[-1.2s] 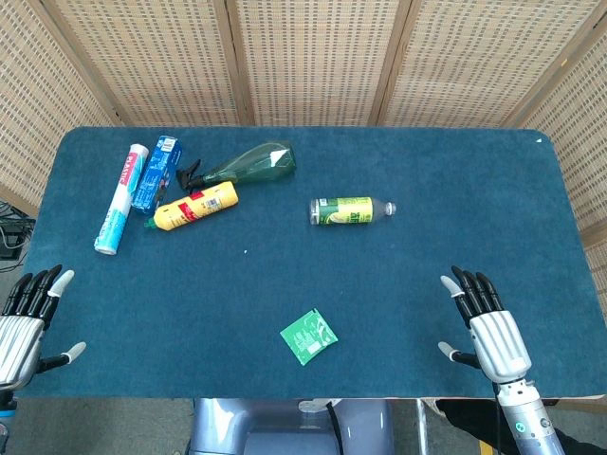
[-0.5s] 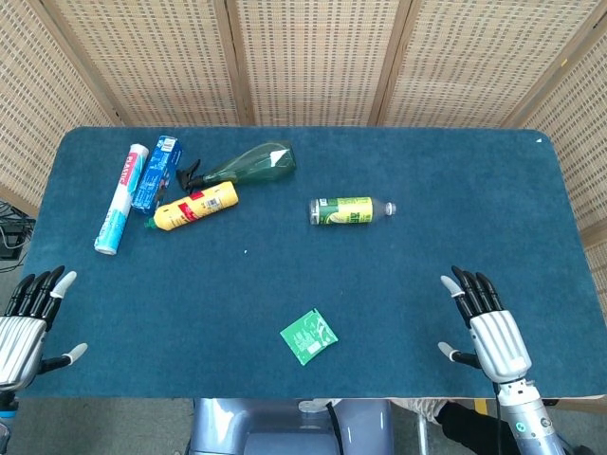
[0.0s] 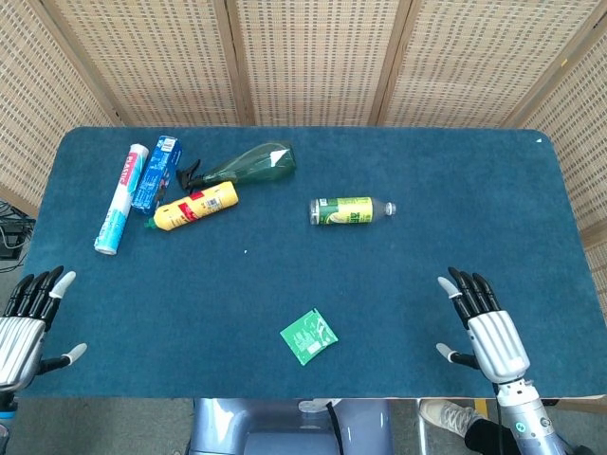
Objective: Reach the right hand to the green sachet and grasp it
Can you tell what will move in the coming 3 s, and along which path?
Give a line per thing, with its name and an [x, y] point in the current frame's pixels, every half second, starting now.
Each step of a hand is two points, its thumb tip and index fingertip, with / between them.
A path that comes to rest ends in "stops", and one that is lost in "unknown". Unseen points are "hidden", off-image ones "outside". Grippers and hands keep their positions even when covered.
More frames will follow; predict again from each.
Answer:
left robot hand: [85, 345]/[74, 273] [80, 343]/[64, 270] stops
right robot hand: [437, 345]/[439, 279] [422, 344]/[419, 279] [368, 344]/[348, 294] [343, 347]/[328, 326] [334, 358]/[315, 335] [328, 363]/[303, 335] [329, 365]/[305, 337]

